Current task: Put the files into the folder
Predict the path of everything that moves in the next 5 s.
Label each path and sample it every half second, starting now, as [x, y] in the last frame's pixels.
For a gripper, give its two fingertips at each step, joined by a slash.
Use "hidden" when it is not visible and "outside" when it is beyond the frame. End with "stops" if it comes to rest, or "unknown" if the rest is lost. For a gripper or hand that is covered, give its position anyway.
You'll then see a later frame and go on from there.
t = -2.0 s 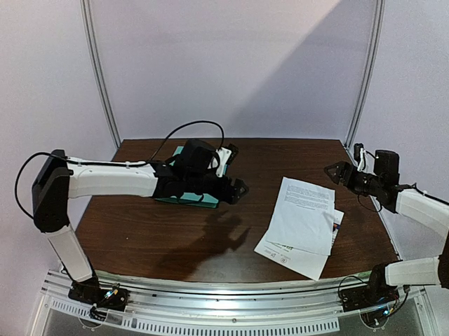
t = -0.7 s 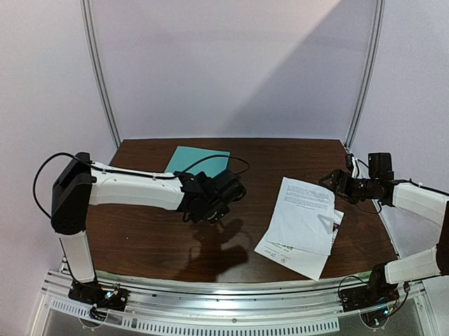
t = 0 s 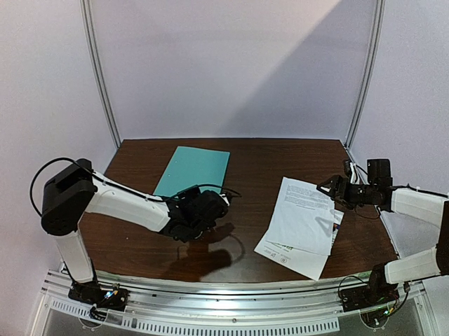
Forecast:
teal folder: [194, 176] [194, 176] [194, 176] [194, 176] [194, 175] [195, 173] [202, 175] [205, 182] [200, 193] [187, 198] [188, 207]
robot's left gripper: [192, 189]/[204, 214] [193, 185]/[205, 208] [194, 184]/[204, 207] [194, 181]/[204, 203] [196, 182]/[202, 196] [200, 185]/[200, 185] [202, 174]/[202, 174] [187, 169]/[187, 169] [166, 184]/[166, 184] [141, 199]/[141, 199] [131, 219]/[131, 219]
robot's right gripper: [318, 187]/[332, 196] [317, 187]/[331, 196] [317, 187]/[330, 195] [317, 187]/[330, 195] [317, 187]/[330, 196] [317, 188]/[329, 196] [316, 187]/[329, 196] [310, 182]/[322, 191] [266, 183]/[280, 186] [235, 189]/[249, 190] [233, 191]/[247, 192]

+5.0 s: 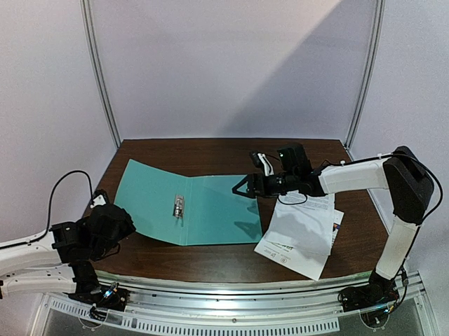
teal folder: [187, 207] [205, 216] stops
white printed sheet: [303, 216] [303, 216] [303, 216] [303, 216] [303, 216] [303, 216] [303, 216] [302, 216] [300, 216] [300, 215] [294, 209]
robot's left gripper: [130, 217]/[130, 217] [143, 226]/[143, 226] [130, 228]/[148, 219] [112, 223]/[136, 208] [134, 190]/[162, 185] [225, 174]/[245, 179] [264, 194]/[280, 198] [270, 206]/[284, 209] [273, 209]/[285, 211] [275, 209]/[280, 210] [274, 207]/[274, 207]
robot's right gripper: [233, 191]/[247, 192] [240, 197]/[257, 196] [261, 186]/[282, 185] [292, 179]/[313, 183] [322, 189]/[340, 199] [329, 193]/[341, 204] [328, 196]/[339, 207] [326, 198]/[333, 206] [328, 205]/[328, 205] [328, 205]/[328, 205] [324, 200]/[328, 205]

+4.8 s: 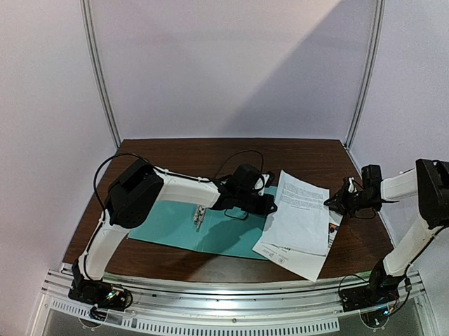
white printed sheet: [300, 214] [284, 200] [240, 198] [193, 193] [167, 198] [167, 207] stops
robot's left gripper: [276, 209]/[276, 209] [265, 188]/[265, 188] [226, 188]/[226, 188] [178, 178]/[178, 178] [152, 184]/[152, 184] [156, 192]/[156, 192] [146, 192]/[146, 192] [151, 195]/[151, 195] [153, 195]/[153, 195] [151, 195]/[153, 195] [142, 190]/[154, 193]
robot's right gripper: [325, 203]/[327, 206] [323, 197]/[328, 204] [315, 192]/[323, 202] [304, 187]/[314, 197] [302, 188]/[312, 198] [301, 190]/[311, 199] stops

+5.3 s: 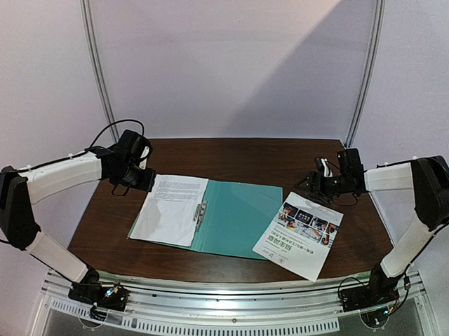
robot's left gripper: [140, 181]/[154, 184] [156, 192]/[163, 193] [172, 201]/[174, 201] [175, 211]/[176, 211] [176, 214]/[176, 215] [176, 217]/[176, 217] stops
robot's right gripper: [294, 186]/[306, 194] [262, 197]/[276, 194] [220, 224]/[230, 216] [198, 230]/[209, 228] [192, 223]/[203, 227] [191, 223]/[202, 229] [190, 219]/[200, 226] [189, 217]/[198, 224] [191, 213]/[200, 220] [192, 204]/[201, 210] [199, 206]/[211, 213]

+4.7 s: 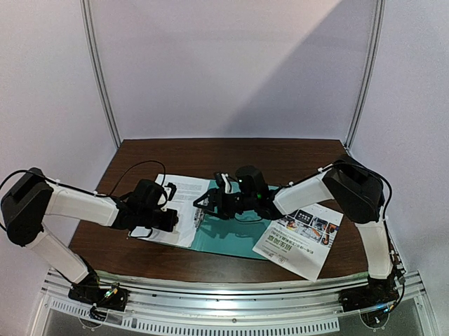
robot's left gripper: [177, 220]/[178, 220] [177, 220]/[178, 220] [178, 220]/[178, 220] [178, 220]/[178, 220] [178, 220]/[178, 220] [178, 220]/[178, 220] [179, 220]/[179, 220] [179, 219]/[179, 219] [179, 219]/[180, 219] [182, 195]/[191, 198] [201, 185]/[207, 188]
robot's right gripper: [195, 204]/[204, 210] [195, 211]/[208, 219] [191, 220]/[204, 228] [185, 219]/[197, 227] [183, 216]/[194, 225] [184, 216]/[195, 224] [184, 211]/[196, 219] [187, 202]/[198, 210] [188, 195]/[199, 202] [201, 183]/[212, 184] [220, 194]/[232, 194]

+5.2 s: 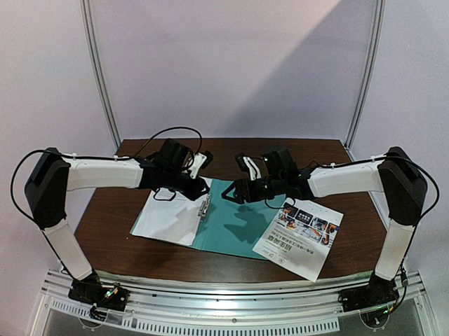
white printed sheet: [174, 209] [174, 209] [174, 209] [174, 209] [174, 209] [173, 208] [172, 207] [171, 205] [171, 202] [170, 200] [170, 199]
robot's right gripper: [223, 195]/[234, 195] [225, 201]/[235, 200] [225, 204]/[234, 203] [219, 201]/[226, 201] [220, 211]/[223, 211] stops

